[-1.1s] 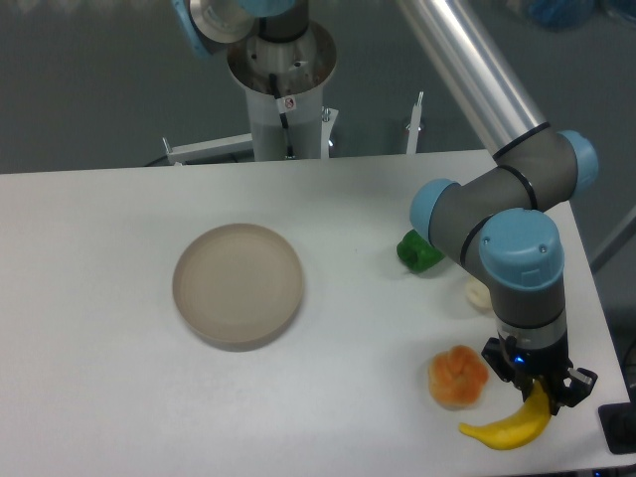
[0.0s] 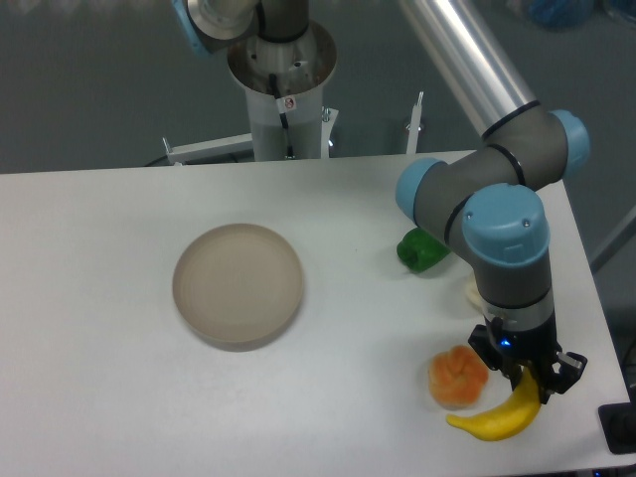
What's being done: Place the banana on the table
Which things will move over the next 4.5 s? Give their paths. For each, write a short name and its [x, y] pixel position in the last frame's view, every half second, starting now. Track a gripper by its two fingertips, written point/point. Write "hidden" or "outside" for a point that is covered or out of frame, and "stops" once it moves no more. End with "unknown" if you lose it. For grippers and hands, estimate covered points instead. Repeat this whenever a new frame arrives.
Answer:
yellow banana: [515, 394] [446, 399] [397, 388] [360, 370] stops
gripper: [545, 398]/[521, 389] [476, 391]/[453, 385] [402, 380]/[382, 375] [381, 363]/[362, 359] [377, 363]/[358, 358] [378, 364]/[359, 359] [379, 365]/[359, 359] [379, 366]/[358, 360] [405, 370]/[352, 355] [488, 373]/[428, 364]

